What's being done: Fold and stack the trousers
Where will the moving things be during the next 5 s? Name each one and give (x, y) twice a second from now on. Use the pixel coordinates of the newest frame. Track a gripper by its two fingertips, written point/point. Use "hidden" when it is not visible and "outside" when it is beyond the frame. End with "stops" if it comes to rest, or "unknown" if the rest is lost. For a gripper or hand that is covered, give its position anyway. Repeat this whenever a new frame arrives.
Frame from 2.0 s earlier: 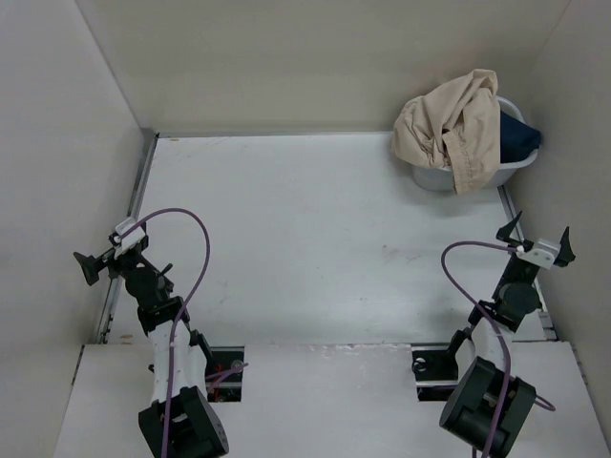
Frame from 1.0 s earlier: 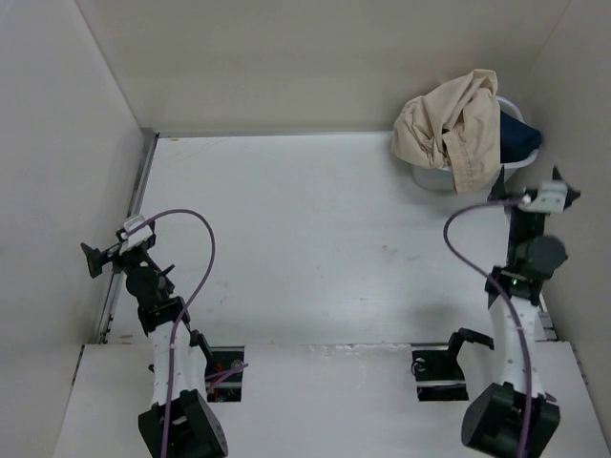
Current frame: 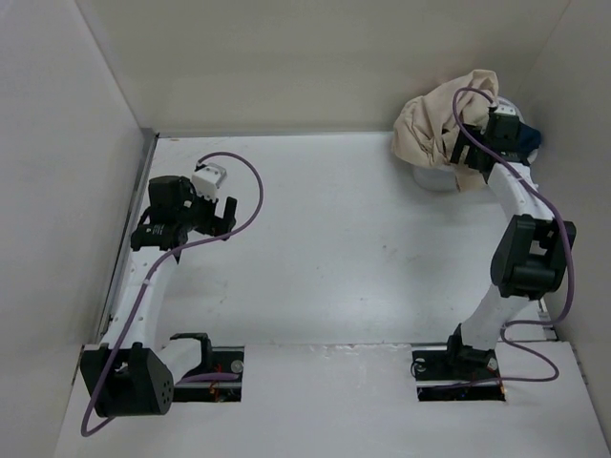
beige trousers: (451, 126) (450, 122) (311, 99) (270, 174) (296, 230) (311, 247) (311, 242) (304, 217) (307, 206) stops
robot's left gripper: (203, 207)/(235, 221) (198, 208)/(230, 221) (181, 202)/(217, 211) (143, 187)/(182, 186) (150, 178)/(189, 183) (223, 245)/(241, 273) (237, 272)/(242, 286) (213, 233)/(214, 235) (180, 159)/(183, 163) (197, 149)/(213, 164) (177, 210)/(194, 217)
robot's right gripper: (458, 156)/(488, 162) (477, 147)/(477, 147) (366, 43)/(366, 43) outside (385, 180)/(399, 183) (415, 234)/(442, 251) (390, 218)/(418, 229) (410, 220)/(410, 220) (444, 215)/(444, 215) (439, 225)/(439, 225) (444, 224)/(444, 224)

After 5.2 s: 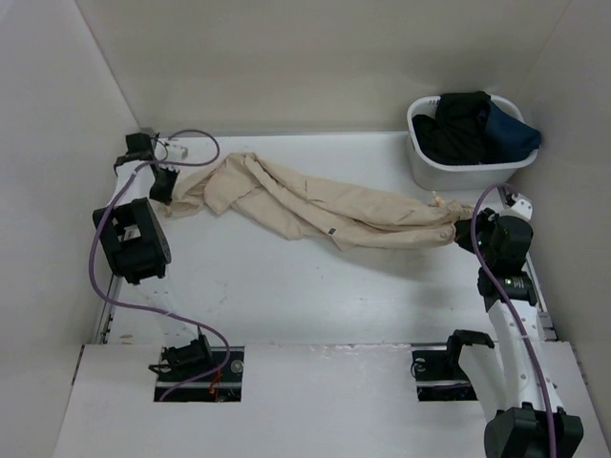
beige trousers: (311, 205) (313, 209) (315, 211) (322, 215) (332, 221) (331, 222) (322, 227) (316, 230) (317, 230) (318, 232) (318, 235)
robot's left gripper: (169, 202)/(171, 202) (165, 144)/(185, 154) (232, 185)/(244, 200) (242, 196)/(254, 209) (236, 204)/(237, 205) (196, 198)/(198, 199) (125, 254)/(141, 261) (150, 273)/(164, 286) (126, 248)/(142, 250) (161, 256)/(173, 269) (199, 271)/(202, 290)
robot's right gripper: (457, 222)/(457, 222) (457, 222)/(457, 222) (457, 222)/(457, 222) (457, 223)/(471, 233) (472, 233)/(488, 260) (459, 257)/(463, 276) (472, 270)/(472, 270) (474, 261)/(474, 261) (476, 257)/(476, 257) (476, 259)/(476, 259) (491, 249)/(491, 249)

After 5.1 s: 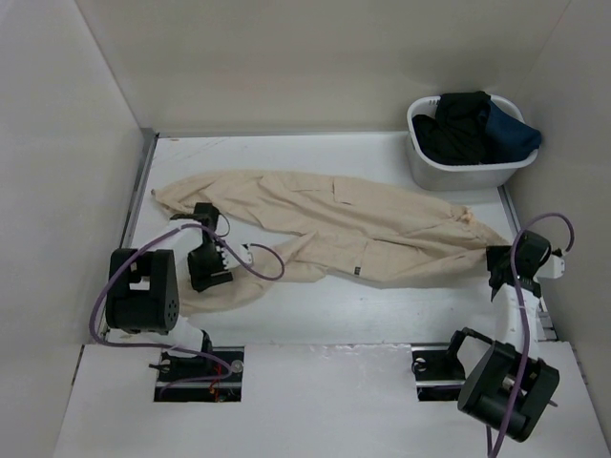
beige trousers: (318, 236) (323, 222) (334, 220) (336, 221) (333, 217) (329, 215) (329, 218) (329, 221) (329, 221) (324, 232) (317, 227)
robot's left gripper: (199, 271)/(202, 290) (186, 242)/(187, 243) (161, 192)/(176, 206) (172, 209)/(186, 226) (177, 216)/(178, 217) (149, 207)/(151, 210) (166, 177)/(178, 184) (174, 242)/(182, 259) (170, 245)/(171, 247) (129, 257)/(130, 259) (115, 248)/(116, 250)
robot's right gripper: (491, 249)/(491, 249) (498, 245)/(498, 245) (494, 243)/(494, 243) (493, 243)/(493, 243) (495, 245)/(495, 245) (508, 229)/(508, 229) (505, 230)/(505, 230) (502, 233)/(502, 233) (504, 238)/(504, 238) (494, 257)/(494, 257) (499, 246)/(499, 246)

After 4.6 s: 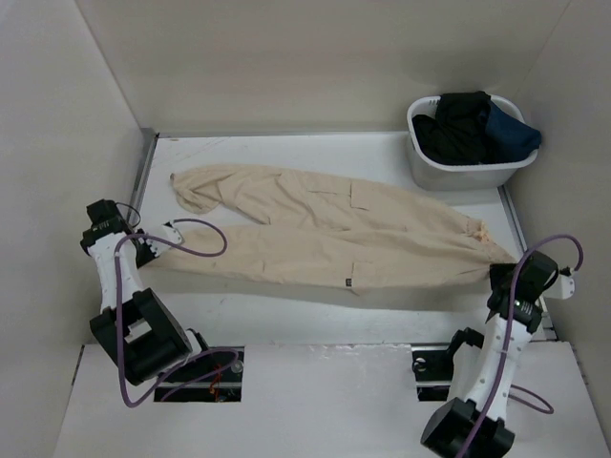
beige trousers: (323, 236) (315, 224) (320, 213) (323, 233) (325, 256) stops
robot's left gripper: (129, 268)/(130, 270) (112, 212)/(114, 214) (101, 191)/(103, 193) (127, 287)/(128, 289) (105, 307)/(114, 320) (138, 173)/(156, 186) (183, 167)/(202, 171) (192, 191)/(196, 192) (188, 185)/(190, 186) (161, 161)/(181, 164) (183, 186)/(197, 186)
robot's right gripper: (496, 266)/(496, 266) (496, 219)/(496, 219) (494, 194)/(494, 194) (486, 279)/(486, 279) (509, 259)/(511, 294) (474, 191)/(500, 215) (464, 200)/(488, 220) (461, 204)/(480, 228) (471, 228)/(471, 228) (473, 224)/(473, 224) (476, 218)/(476, 218)

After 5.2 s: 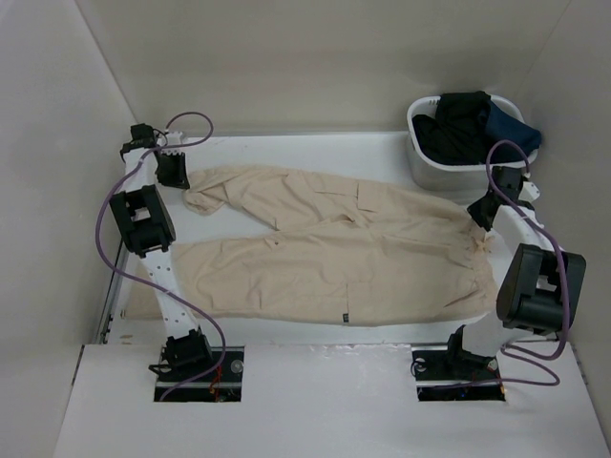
beige trousers: (326, 254) (322, 255) (319, 257) (315, 259) (317, 259) (318, 259) (318, 259) (318, 256) (320, 255) (329, 269) (329, 277)
robot's left gripper: (188, 187)/(191, 187) (159, 132)/(160, 133) (128, 185)/(130, 185) (141, 254)/(143, 254) (155, 263)/(157, 264) (151, 266)/(152, 266) (148, 263)/(150, 264) (126, 226)/(128, 227) (148, 247)/(150, 248) (148, 273)/(149, 273) (158, 304)/(161, 307)
robot's right gripper: (476, 217)/(476, 217) (501, 184)/(501, 184) (491, 208)/(491, 208) (487, 225)/(489, 230) (488, 222)/(494, 241) (467, 214)/(481, 232) (466, 234)/(466, 234) (486, 189)/(486, 189) (496, 231)/(496, 231) (513, 239)/(513, 239) (517, 258)/(514, 273)

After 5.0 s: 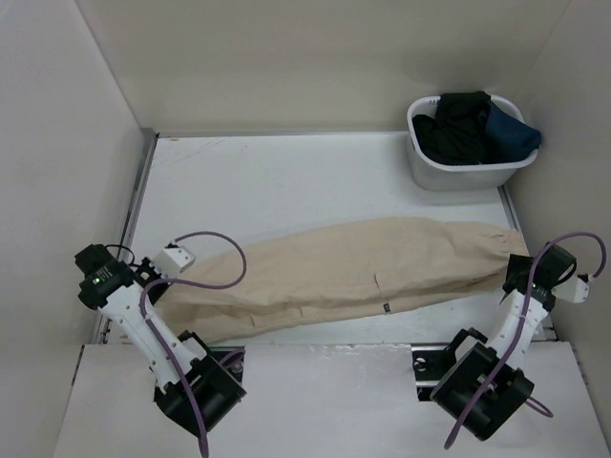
beige trousers: (329, 277) (325, 281) (325, 281) (325, 281) (325, 279) (334, 242) (332, 231) (332, 230) (332, 230) (332, 230) (324, 222)
robot's left gripper: (156, 294)/(158, 296) (129, 299)/(141, 316) (129, 289)/(138, 303) (161, 239)/(172, 256) (276, 288)/(274, 301) (280, 222)/(282, 237) (242, 183)/(250, 202) (152, 177)/(170, 179) (172, 186)/(189, 185) (184, 203)/(185, 203) (166, 151)/(168, 152)
robot's right gripper: (516, 258)/(514, 268) (520, 209)/(523, 223) (414, 215)/(425, 221) (373, 275)/(375, 275) (368, 267)/(371, 268) (379, 238)/(381, 240) (390, 202)/(400, 207) (460, 230)/(470, 248) (471, 267)/(473, 290) (468, 265)/(469, 284) (469, 270)/(469, 270)

